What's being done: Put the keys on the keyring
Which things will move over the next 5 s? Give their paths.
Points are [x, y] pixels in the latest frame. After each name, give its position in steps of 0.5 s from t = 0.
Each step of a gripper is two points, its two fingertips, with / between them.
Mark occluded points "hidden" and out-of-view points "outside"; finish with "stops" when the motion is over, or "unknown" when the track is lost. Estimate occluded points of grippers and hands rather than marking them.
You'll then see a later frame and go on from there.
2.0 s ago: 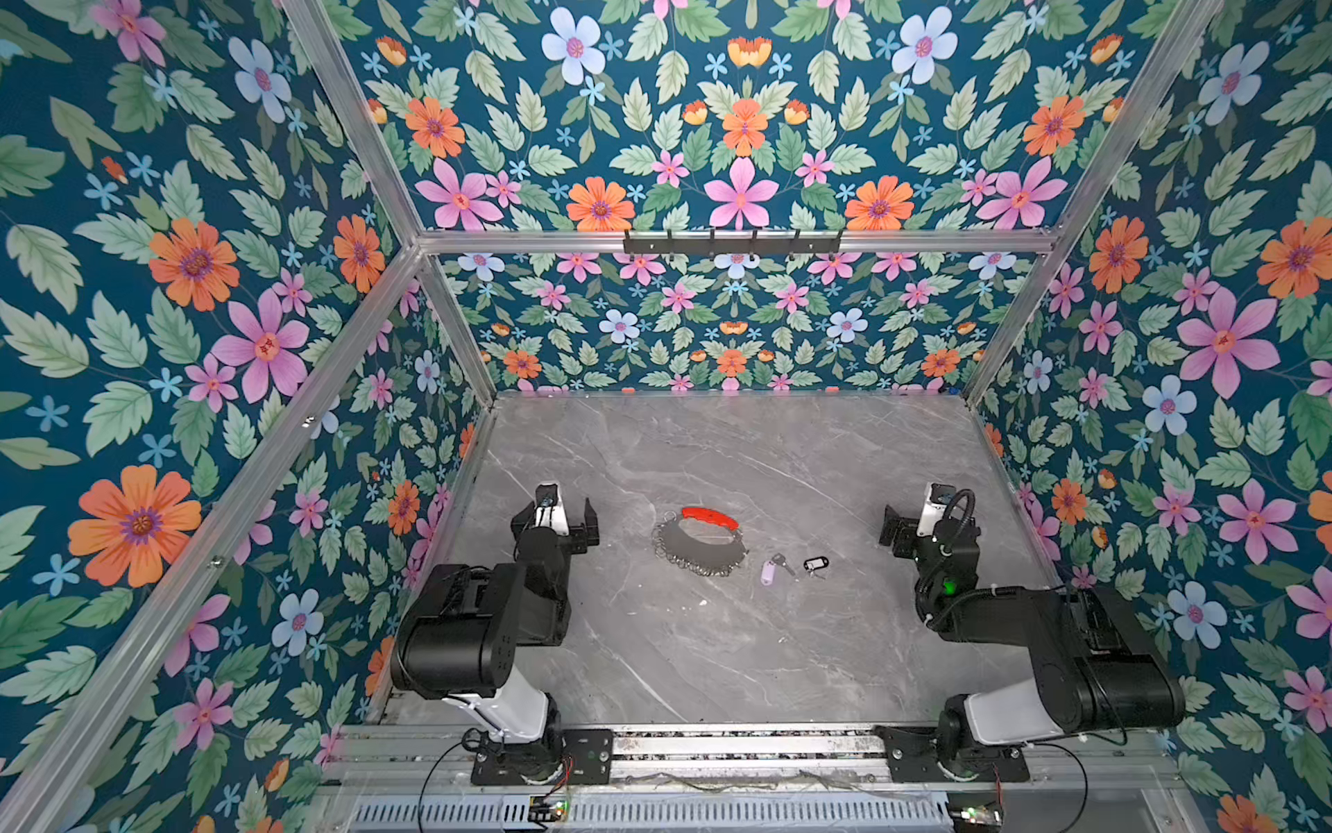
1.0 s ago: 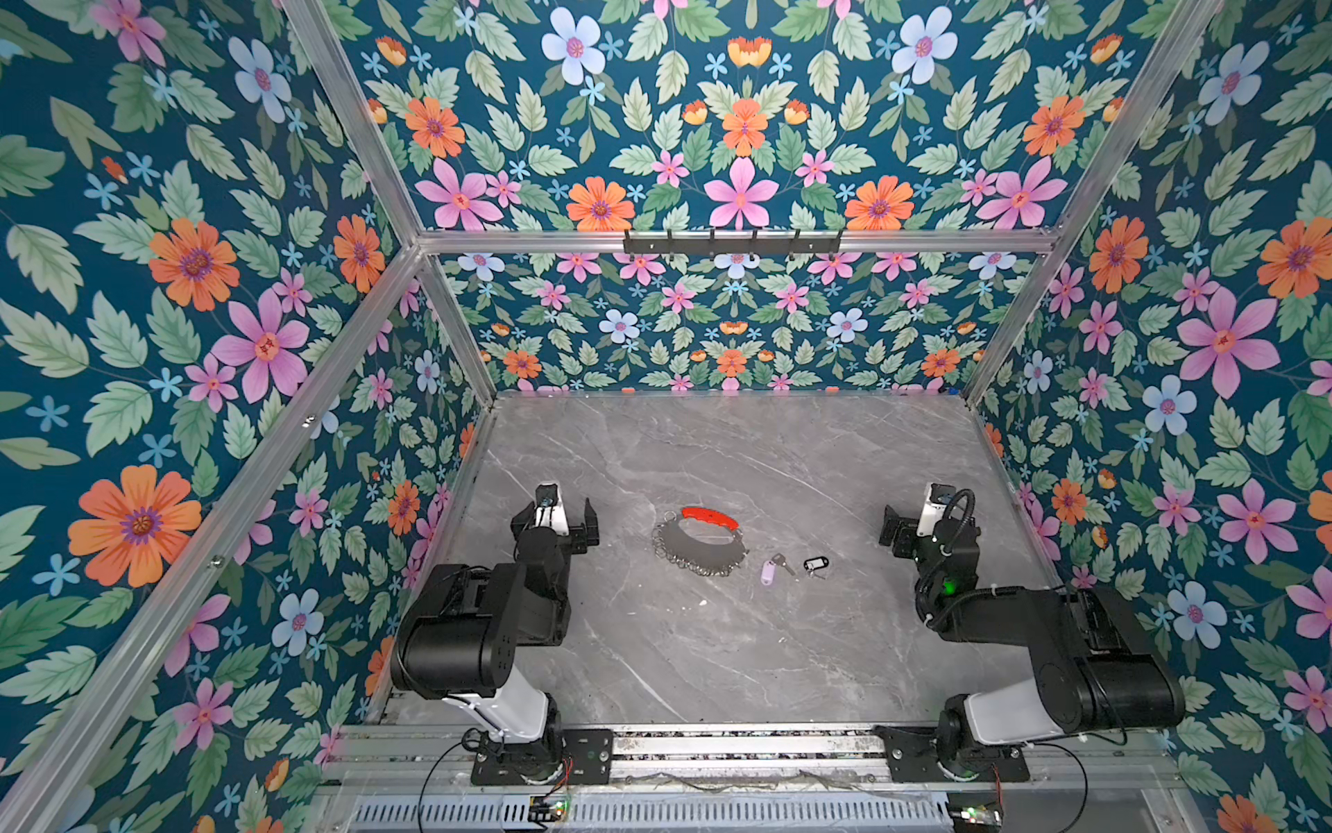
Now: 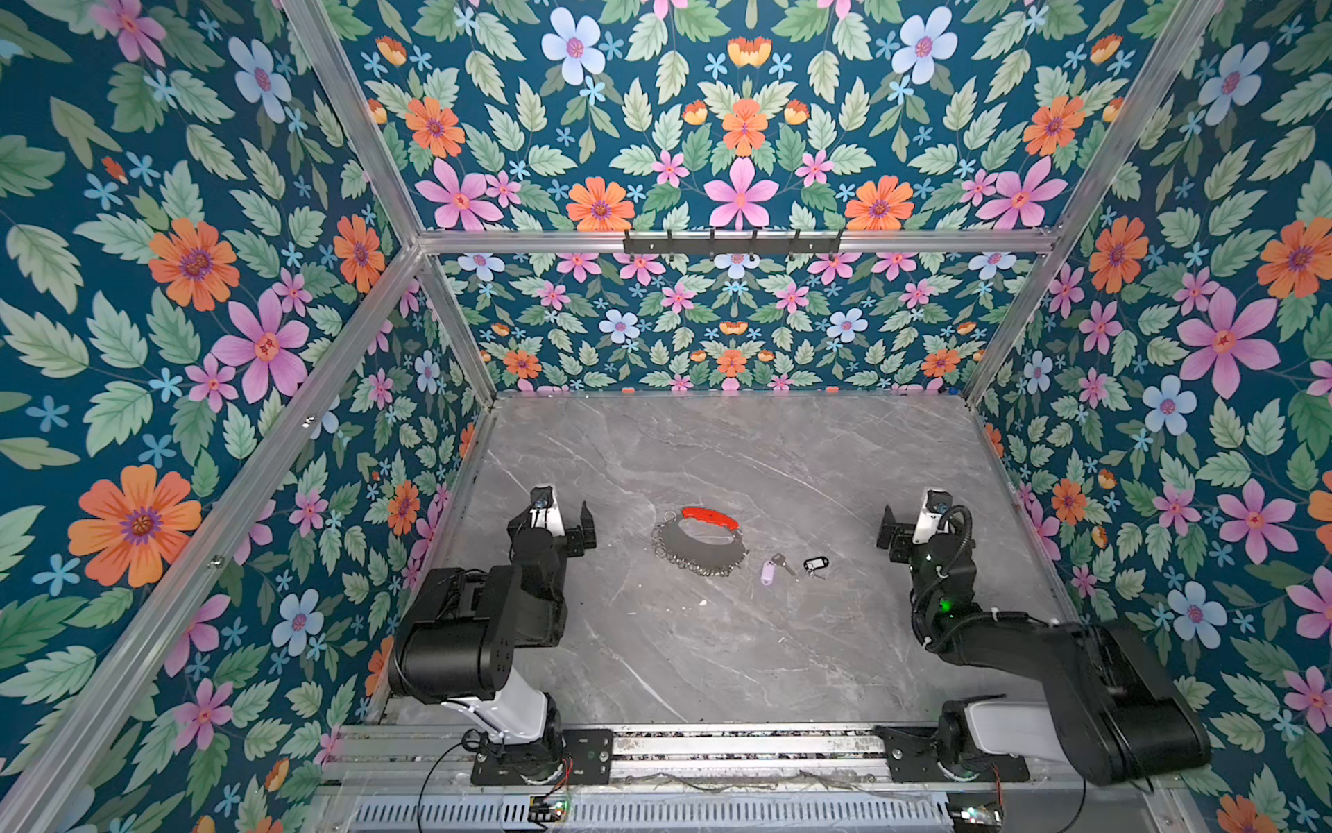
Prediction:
robot's left gripper: [533, 508]/[584, 506] [523, 489]/[574, 472] [566, 518]/[600, 501] [688, 506]/[716, 509] [730, 530]/[742, 532] stops
robot's right gripper: [888, 508]/[941, 513] [939, 488]/[995, 512] [895, 504]/[942, 528] [851, 524]/[889, 545] [845, 518]/[875, 533] stops

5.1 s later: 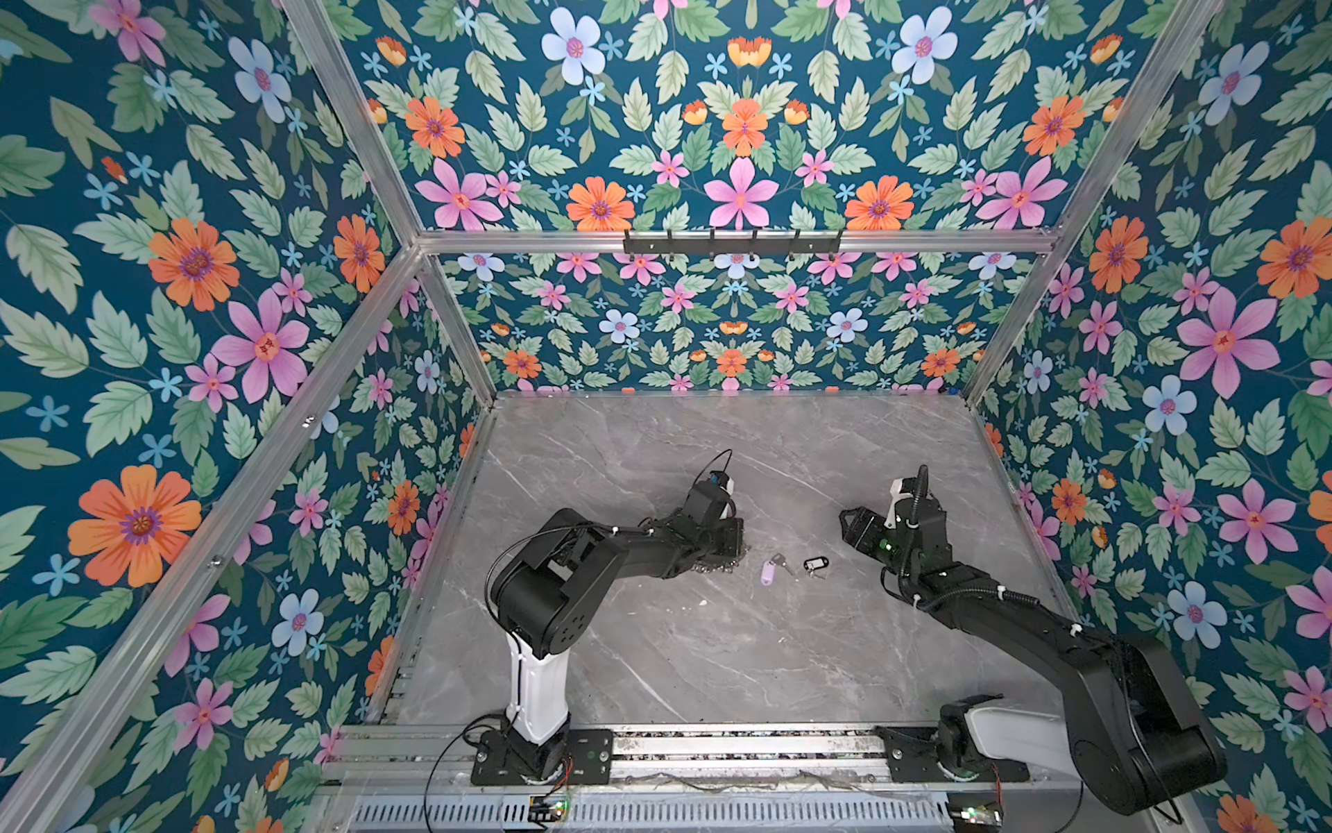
metal keyring holder with red handle: [701, 541] [706, 519] [710, 497] [718, 486] [737, 499] [745, 512] [737, 498] [735, 487] [745, 479] stops
robot's left gripper: [736, 533]/[737, 533] [737, 529]/[737, 529] [722, 494]/[723, 495] [722, 466]/[722, 466] [737, 480]/[738, 481] [733, 468]/[733, 468] [733, 461]/[734, 461] [734, 456]/[734, 456] [736, 449]/[736, 450] stops
robot's right gripper: [842, 515]/[869, 529] [851, 515]/[879, 530] [862, 505]/[895, 524] [840, 483]/[857, 495] [791, 476]/[796, 479] [779, 459]/[783, 461] [768, 449]/[772, 450] [754, 454]/[758, 454] [750, 448]/[753, 448] [746, 443]/[749, 443] [744, 438]/[745, 438]

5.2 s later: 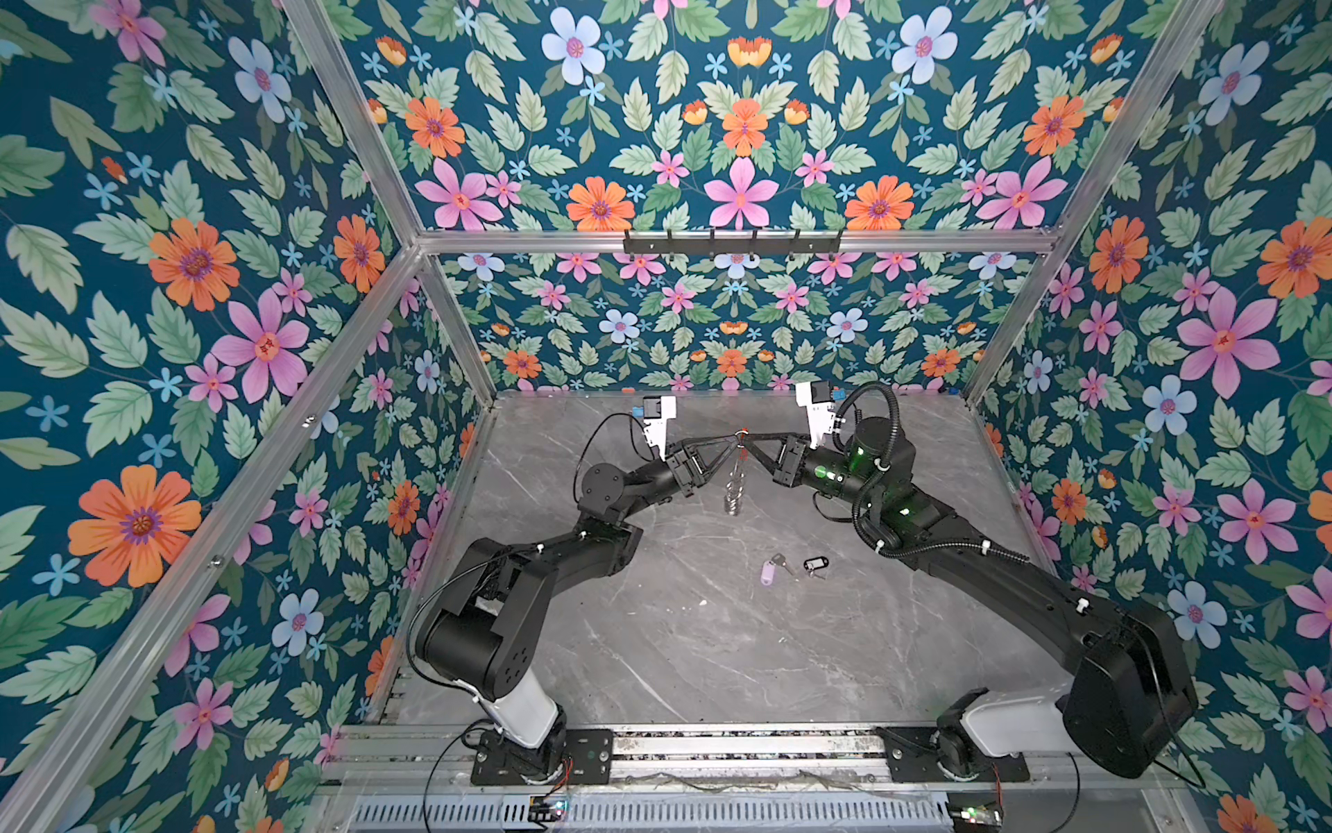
robot's left gripper: [737, 440]/[737, 441] [694, 436]/[695, 436] [712, 432]/[712, 434] [727, 439]/[726, 442] [731, 444]/[731, 444] [718, 437]/[718, 437] [712, 430]/[712, 430] [715, 423]/[715, 423] stops

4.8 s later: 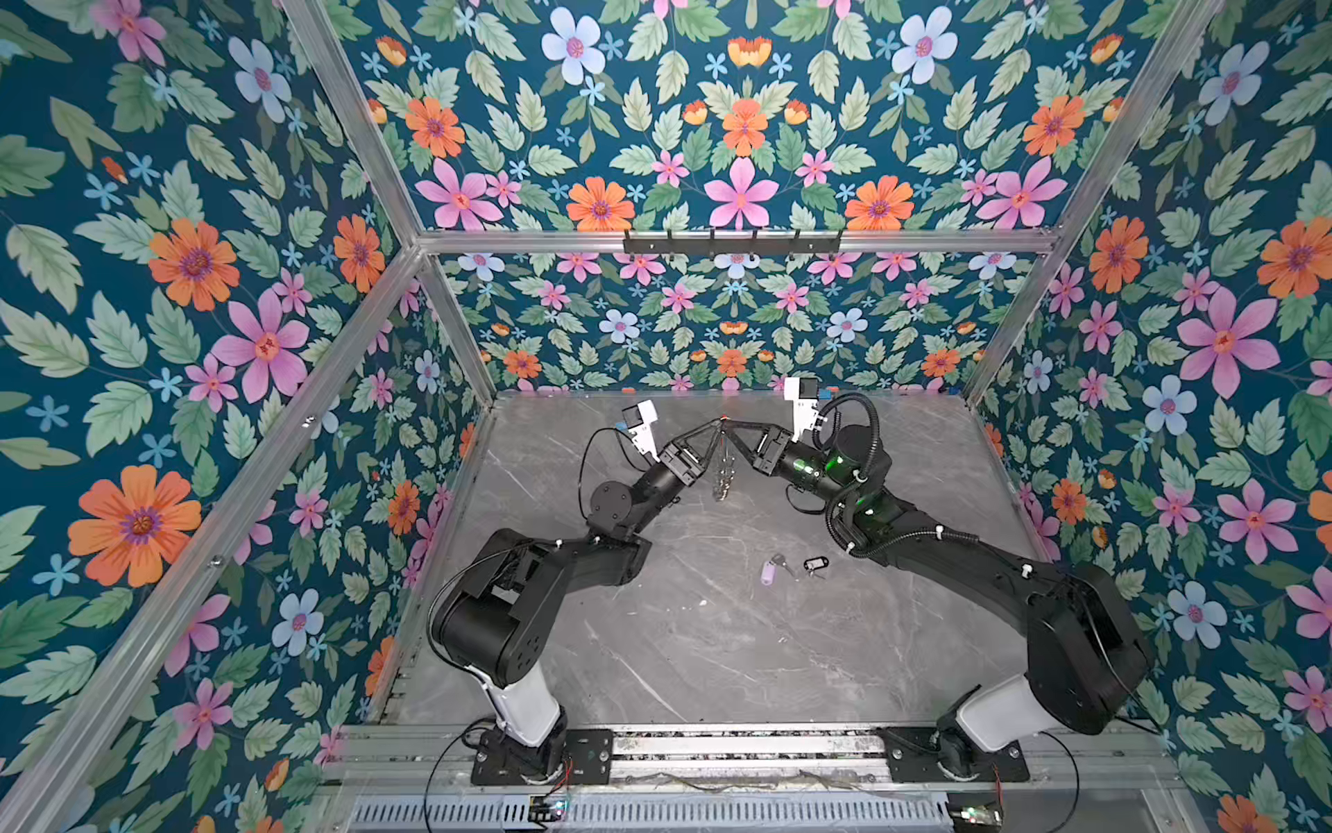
metal keyring holder with red handle: [724, 460] [724, 466] [723, 465] [727, 462] [736, 456] [748, 497] [751, 482] [742, 485] [744, 483] [742, 478] [745, 465]
robot's left gripper: [720, 422]/[721, 422] [721, 422]/[721, 422] [723, 421]/[723, 421] [723, 419]/[723, 419] [689, 421]/[696, 423] [713, 436]/[720, 445] [735, 444]/[739, 454] [739, 445]/[743, 454] [740, 453]/[740, 454] [735, 439]/[735, 439] [734, 430]/[734, 431]
robot's right gripper: [726, 423]/[727, 424] [741, 423]/[746, 425] [732, 423]/[736, 424] [730, 420]/[730, 420] [750, 414]/[750, 414] [753, 457]/[753, 457] [745, 454]/[745, 454] [743, 452]/[743, 452] [745, 450]/[745, 450] [760, 436]/[773, 430] [745, 430]/[750, 430]

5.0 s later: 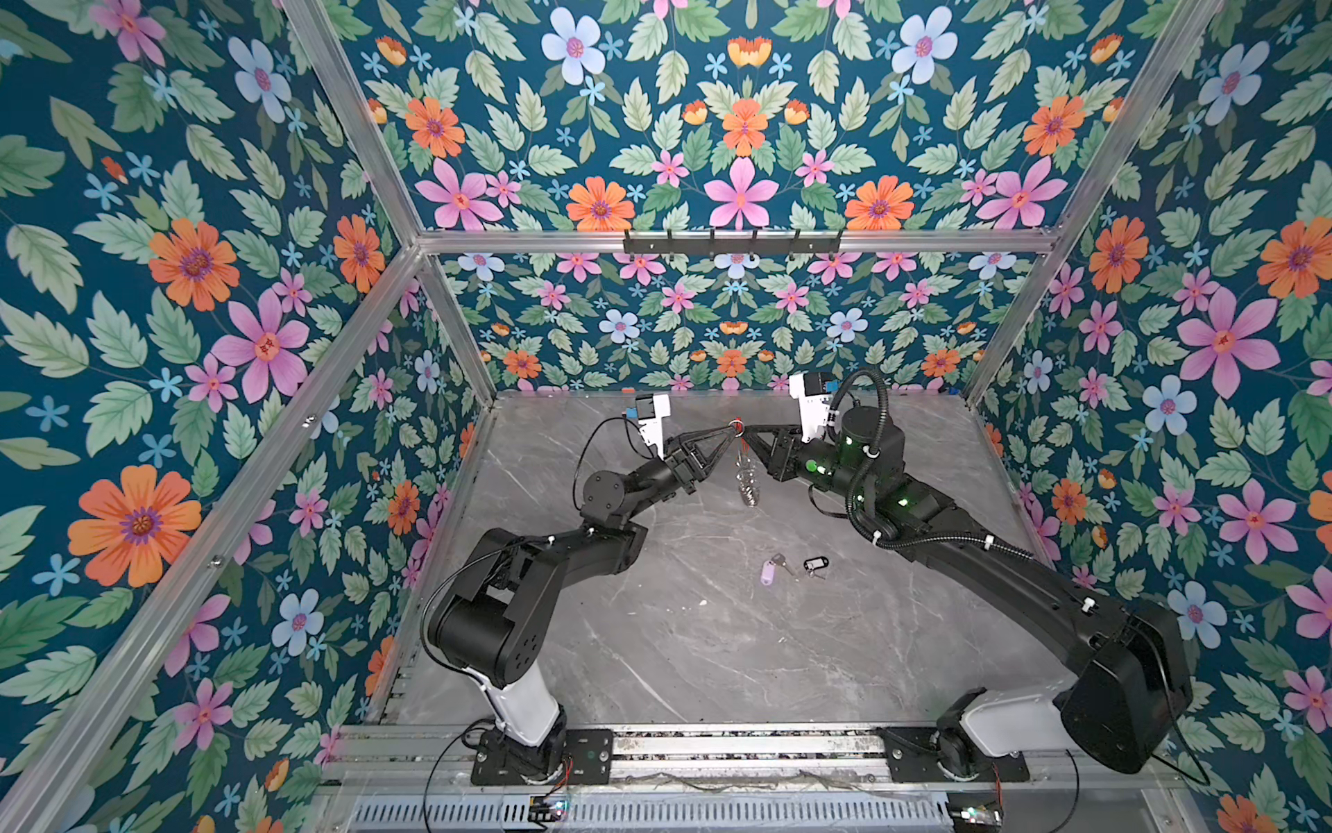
robot's right gripper: [743, 430]/[748, 430] [751, 434]/[756, 433] [772, 449]/[778, 449] [771, 448]/[777, 448] [771, 449]/[777, 448] [775, 449]/[780, 449] [788, 433]/[796, 433] [753, 437]/[759, 437] [761, 425]/[767, 425] [748, 421]/[752, 421] [744, 419]/[744, 419]

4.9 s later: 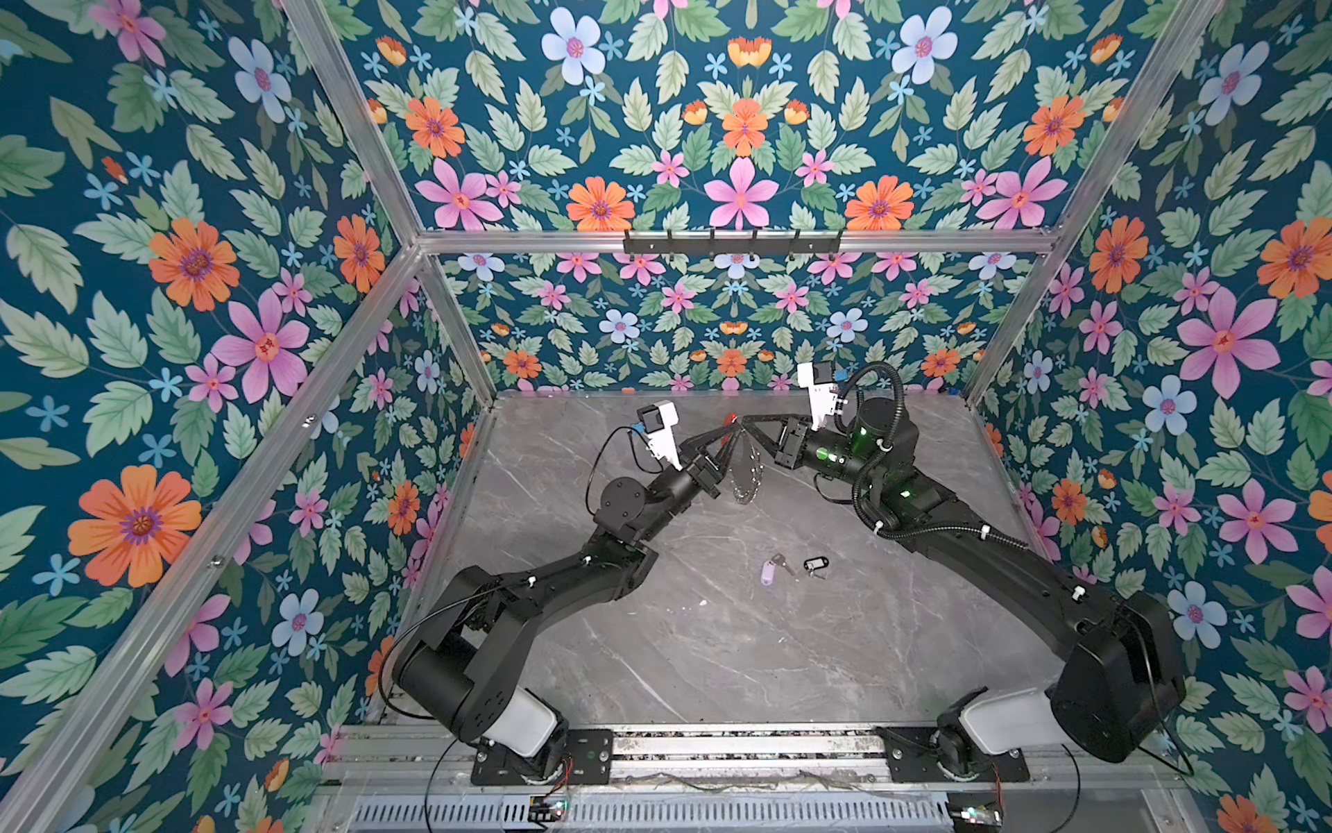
metal keyring holder with red handle: [741, 458] [739, 451] [750, 449] [755, 456] [753, 472] [736, 473] [725, 480] [727, 478] [730, 477] [719, 470] [726, 464]
robot's right gripper: [745, 420]/[746, 420] [744, 419]/[744, 419] [754, 416]/[755, 415] [766, 433]/[766, 433] [756, 443]/[756, 443] [747, 444]/[747, 444] [737, 442]/[737, 442] [736, 437]/[736, 437] [736, 437]/[736, 437] [740, 439]/[755, 425] [807, 485]/[829, 482]

